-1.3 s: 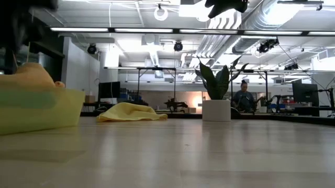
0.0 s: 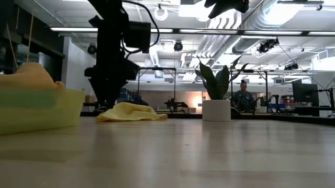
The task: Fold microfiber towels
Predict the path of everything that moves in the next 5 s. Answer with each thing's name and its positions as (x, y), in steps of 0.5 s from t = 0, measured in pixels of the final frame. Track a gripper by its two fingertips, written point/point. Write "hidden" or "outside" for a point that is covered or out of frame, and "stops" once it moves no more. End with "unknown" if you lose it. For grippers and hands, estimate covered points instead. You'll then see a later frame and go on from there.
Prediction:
yellow microfiber towel: (131, 113) (131, 110) (131, 106) (131, 103) (131, 92) (143, 80) (148, 77) (136, 86) stops
robot's left gripper: (102, 103)/(111, 106) (97, 114)/(104, 118) (112, 110)/(112, 110) (133, 66)/(133, 66) (120, 44)/(120, 44) outside (130, 10)/(130, 10) (130, 24)/(130, 24) (132, 21)/(132, 21) stops
robot's right gripper: (207, 9)/(211, 18) (208, 9)/(211, 18) (214, 14)/(217, 22) (232, 29)/(232, 34) (218, 70)/(219, 77) (216, 70)/(217, 78) (206, 67)/(210, 75) (192, 81)/(198, 88) (174, 104)/(184, 108) (160, 115)/(172, 115) (167, 116)/(173, 115)

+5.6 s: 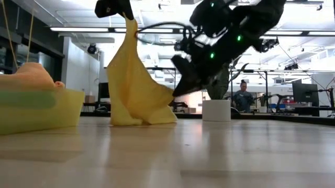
yellow microfiber towel: (136, 86) (167, 79) (189, 72) (191, 80) (193, 88) (207, 104) (218, 108) (228, 116) (222, 117) (218, 120) (222, 125)
robot's left gripper: (132, 21)/(132, 21) (136, 21)/(136, 21) (143, 20)/(143, 20) (143, 27)/(143, 27) (138, 62)/(138, 62) (110, 112)/(110, 112) (112, 95)/(112, 95) (151, 93)/(151, 93) (153, 92)/(153, 92) (151, 91)/(153, 91) (137, 87)/(143, 88)
robot's right gripper: (174, 96)/(174, 96) (208, 46)/(208, 46) (232, 20)/(232, 20) (237, 28)/(237, 28) (254, 35)/(254, 35) (324, 69)/(324, 69) outside (308, 89)/(308, 89) (295, 102)/(295, 102) (294, 102)/(298, 102) (293, 86)/(301, 86)

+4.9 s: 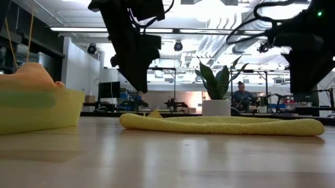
yellow microfiber towel: (222, 125) (222, 125) (222, 125) (225, 125) (260, 123) (270, 117) (264, 110) (214, 111) (208, 107) (207, 107) (214, 102)
robot's left gripper: (140, 90)/(145, 91) (163, 85)/(169, 81) (163, 87)/(171, 80) (167, 62)/(175, 51) (154, 34)/(160, 23) (151, 38)/(158, 28) (151, 38)/(158, 28) (151, 38)/(158, 28) (146, 90)/(146, 90) (136, 126)/(136, 126) (160, 124)/(160, 124)
robot's right gripper: (293, 94)/(303, 93) (314, 92)/(323, 97) (290, 116)/(309, 126) (290, 133)/(301, 137) (320, 120)/(321, 120) (310, 91)/(310, 91) (277, 76)/(277, 76) (227, 76)/(227, 76) (234, 67)/(234, 67) (234, 65)/(234, 65) (210, 52)/(210, 52)

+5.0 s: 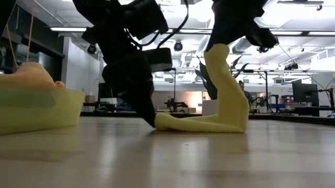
yellow microfiber towel: (215, 101) (210, 108) (206, 114) (202, 119) (202, 119) (202, 119) (202, 120) (200, 120) (199, 120) (200, 121) (200, 122)
robot's left gripper: (161, 123)/(161, 123) (160, 122)/(160, 122) (158, 123)/(158, 123) (143, 118)/(143, 118) (185, 50)/(185, 50) (207, 96)/(207, 96) (197, 121)/(197, 121) (196, 128)/(196, 128) (195, 129)/(195, 129) (217, 90)/(217, 90) (234, 111)/(234, 111)
robot's right gripper: (210, 52)/(210, 52) (190, 75)/(190, 75) (180, 80)/(182, 81) (197, 60)/(207, 67) (244, 76)/(250, 82) (229, 100)/(229, 100) (215, 104)/(215, 104) (209, 108)/(209, 108) (205, 97)/(205, 97) (236, 103)/(236, 103) (242, 116)/(242, 116)

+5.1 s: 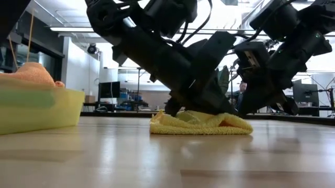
yellow microfiber towel: (200, 123) (201, 124) (203, 125) (207, 126) (208, 126) (206, 126) (202, 125) (198, 125) stops
robot's left gripper: (233, 112)/(233, 112) (227, 118)/(227, 118) (230, 136)/(230, 136) (242, 84)/(242, 84) (208, 77)/(208, 77) (205, 109)/(205, 109) (175, 125)/(175, 125) (164, 95)/(164, 95) (165, 41)/(165, 41) (159, 25)/(159, 25) (164, 19)/(164, 19)
robot's right gripper: (240, 114)/(240, 114) (230, 123)/(230, 123) (218, 118)/(218, 118) (211, 90)/(211, 90) (236, 82)/(236, 82) (229, 112)/(229, 112) (239, 132)/(239, 132) (228, 83)/(228, 83) (248, 92)/(251, 96) (223, 123)/(241, 137) (234, 138)/(240, 142)

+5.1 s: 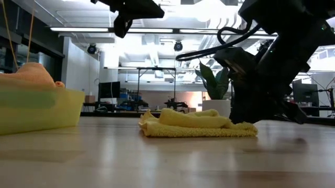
yellow microfiber towel: (197, 124) (234, 101) (277, 70) (274, 44) (285, 41) (284, 43) (279, 44) (275, 41) (277, 41) (266, 39) (237, 34)
robot's left gripper: (165, 17)/(165, 17) (171, 8)/(171, 8) (190, 3)/outside outside (248, 19)/(246, 1) (208, 71)/(204, 63) (204, 53)/(204, 42) (230, 19)/outside (247, 30)/(244, 12) (254, 29)/(250, 13) (218, 26)/(218, 25)
robot's right gripper: (236, 140)/(237, 140) (243, 74)/(243, 74) (271, 13)/(271, 13) outside outside outside outside outside outside outside outside

